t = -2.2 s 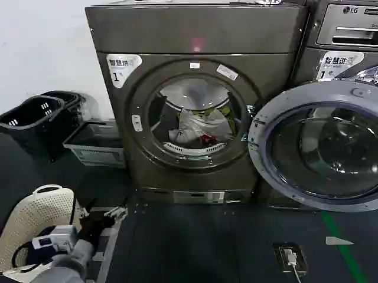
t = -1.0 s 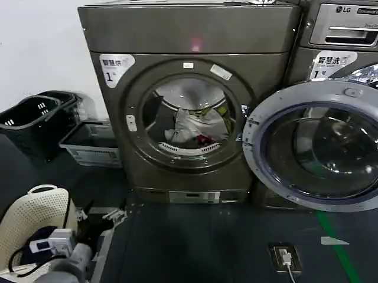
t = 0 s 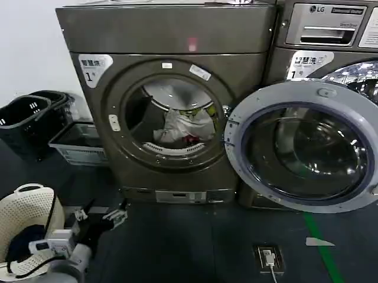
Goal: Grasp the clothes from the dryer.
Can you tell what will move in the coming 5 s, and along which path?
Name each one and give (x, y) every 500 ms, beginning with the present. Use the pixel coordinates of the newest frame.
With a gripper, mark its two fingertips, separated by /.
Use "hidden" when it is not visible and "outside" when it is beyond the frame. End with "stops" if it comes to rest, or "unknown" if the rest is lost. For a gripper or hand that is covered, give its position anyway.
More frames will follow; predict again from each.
light grey garment: (185, 126) (179, 126) (176, 126) (176, 130) (178, 134) (178, 139) (178, 145) (179, 152) (179, 160) (178, 169) (175, 176)
black two-finger gripper: (94, 199)/(126, 198) (95, 198)/(127, 198) (97, 198)/(129, 198) (99, 198)/(131, 198) (100, 198)/(132, 198) (103, 198)/(134, 199) (106, 198)/(136, 200) (108, 199)/(138, 200) (111, 200)/(140, 201) (112, 200)/(142, 202) (115, 197)/(144, 199)

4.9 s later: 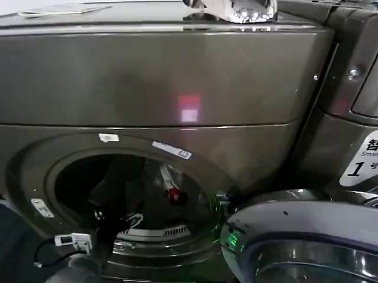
black two-finger gripper: (113, 200)/(143, 202) (124, 184)/(149, 187) (135, 168)/(157, 172) (151, 166)/(166, 177) (155, 173)/(163, 187) (159, 176)/(163, 191) (163, 176)/(166, 191) (163, 177)/(166, 191) (162, 179)/(164, 189) (160, 179)/(162, 183) (159, 173)/(161, 176)

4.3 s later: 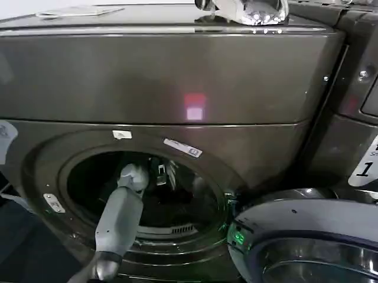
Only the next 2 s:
light grey garment: (175, 176) (172, 175) (169, 174) (165, 173) (159, 173)
black two-finger gripper: (161, 182)/(162, 186) (159, 175)/(162, 179) (158, 169)/(161, 172) (155, 165)/(158, 166) (149, 162)/(153, 163)

